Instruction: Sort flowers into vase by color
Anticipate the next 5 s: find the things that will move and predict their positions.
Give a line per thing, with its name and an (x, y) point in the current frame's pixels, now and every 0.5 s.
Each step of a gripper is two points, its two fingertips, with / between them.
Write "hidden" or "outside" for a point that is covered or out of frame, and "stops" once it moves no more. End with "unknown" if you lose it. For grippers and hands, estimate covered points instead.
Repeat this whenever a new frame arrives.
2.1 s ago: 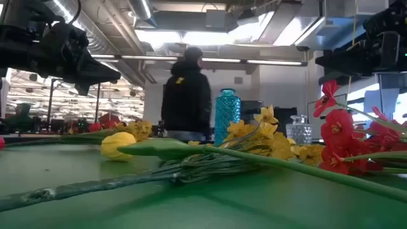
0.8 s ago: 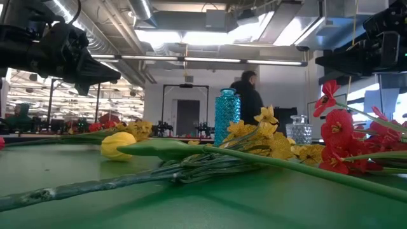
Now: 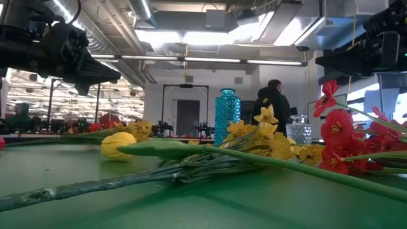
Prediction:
robot's right gripper: (318, 60)/(318, 60) (318, 60)/(318, 60) (318, 60)/(318, 60) (318, 60)/(318, 60) (318, 60)/(318, 60) (318, 60)/(318, 60) (318, 60)/(318, 60) (319, 51)/(319, 51) (319, 39)/(319, 39) (318, 47)/(318, 48) (318, 49)/(318, 49)

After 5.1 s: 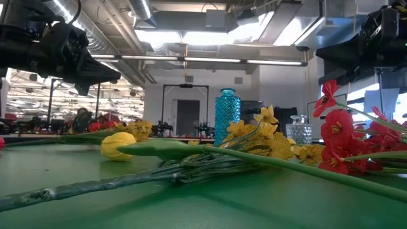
yellow tulip: (328, 149) (328, 149) (328, 149) (328, 149) (328, 149) (328, 149) (328, 149) (328, 149) (320, 140) (313, 131) (305, 107)
robot's right gripper: (318, 49)/(318, 49) (318, 49)/(318, 49) (318, 49)/(318, 49) (318, 49)/(318, 49) (318, 49)/(318, 49) (319, 26)/(319, 27) (318, 96)/(318, 96) (330, 128)/(332, 129) (320, 144)/(330, 143) (326, 154)/(328, 154) (307, 105)/(307, 105)

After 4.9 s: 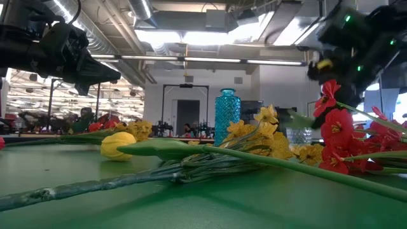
yellow tulip: (308, 123) (299, 43) (274, 11) (251, 14) (236, 17) (222, 20) (218, 40) (215, 57) (216, 62) (217, 68) (218, 69)
robot's right gripper: (311, 121)/(312, 121) (288, 25)/(288, 26) outside outside outside (218, 6)/(218, 6) (215, 20)/(216, 25) (239, 30)/(237, 43) (352, 1)/(326, 35) outside outside

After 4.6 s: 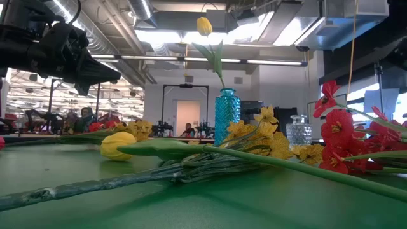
red flower bunch: (370, 140) (371, 132) (373, 124) (374, 116) (346, 49) (319, 13) (294, 22) (269, 31) (272, 46) (284, 63) (283, 72)
robot's right gripper: outside outside outside outside outside (304, 26)/(304, 26) (255, 9)/(255, 9) (255, 35)/(255, 35) (277, 50)/(277, 50) (286, 62)/(286, 62) (287, 82)/(288, 82)

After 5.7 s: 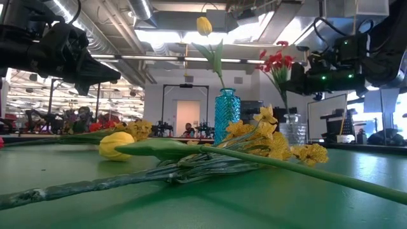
robot's left gripper: (120, 76)/(119, 76) (120, 76)/(119, 76) (120, 76)/(119, 76) (120, 76)/(120, 76) (120, 76)/(120, 76) (120, 76)/(120, 76) (122, 53)/(122, 52) (133, 46)/(133, 46) (159, 77)/(161, 76) (166, 113)/(171, 112) (180, 134)/(185, 134)
robot's right gripper: (280, 82)/(280, 82) (275, 85)/(277, 87) (277, 93)/(283, 97) (286, 84)/(293, 93) (305, 36)/(297, 57) outside/(300, 12) outside/(304, 0) outside/(290, 19) outside/(287, 3) outside/(287, 8) outside/(285, 11)

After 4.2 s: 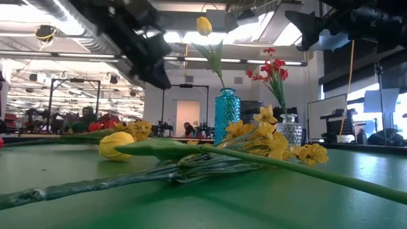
robot's left gripper: (166, 90)/(170, 88) (168, 125)/(173, 124) (183, 139)/(188, 139) (178, 149)/(182, 149) (177, 134)/(177, 134) (172, 60)/(172, 60) outside outside outside outside outside
robot's right gripper: outside/(287, 7) outside/(286, 9) outside/(284, 12) outside/(284, 13) outside/(284, 15) outside/(284, 15) outside outside outside outside outside

